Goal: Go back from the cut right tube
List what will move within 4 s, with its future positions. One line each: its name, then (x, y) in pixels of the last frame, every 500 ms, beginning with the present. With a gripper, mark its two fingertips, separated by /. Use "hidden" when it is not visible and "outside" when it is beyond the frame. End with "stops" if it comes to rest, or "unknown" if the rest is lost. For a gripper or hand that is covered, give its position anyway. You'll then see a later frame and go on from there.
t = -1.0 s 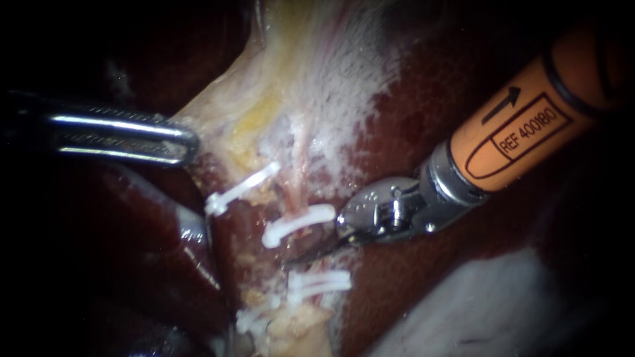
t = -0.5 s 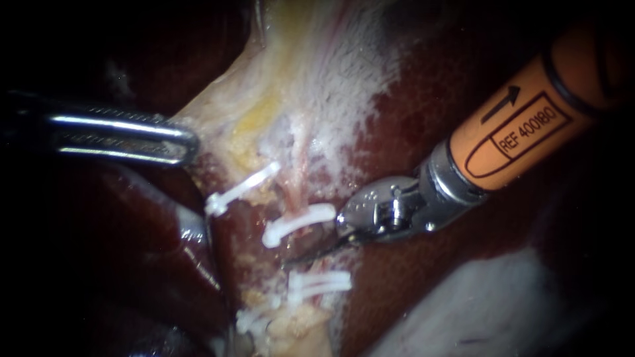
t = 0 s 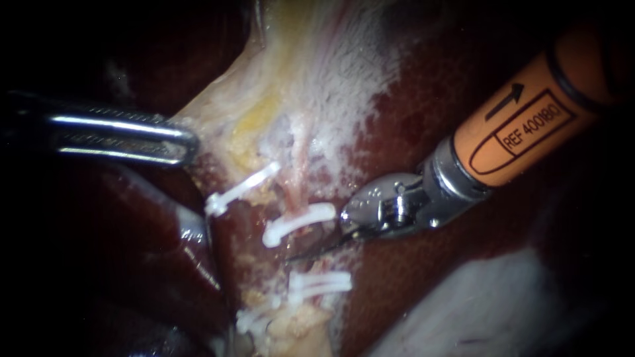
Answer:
pale yellowish gallbladder: (270, 104) (270, 104) (270, 104) (270, 104) (270, 104) (273, 103) (282, 103) (295, 105) (296, 105)
white surgical clip: (242, 189) (242, 189) (242, 189) (242, 189) (242, 189) (244, 188) (264, 189) (305, 194) (308, 194)
white surgical clip: (299, 222) (298, 221) (297, 220) (297, 220) (299, 219) (301, 216) (310, 210) (327, 202) (328, 202)
left gripper: (193, 142)/(192, 155) (193, 142)/(192, 155) (193, 142)/(191, 155) (193, 142)/(191, 155) (194, 143)/(192, 156) (198, 142)/(196, 155) (219, 151)/(217, 164) (261, 176)/(258, 187) (265, 178)/(262, 189)
right gripper: (289, 256)/(286, 262) (286, 261)/(283, 269) (286, 240)/(295, 285) (312, 230)/(323, 280) (381, 196)/(400, 251) (405, 167)/(427, 226) stops

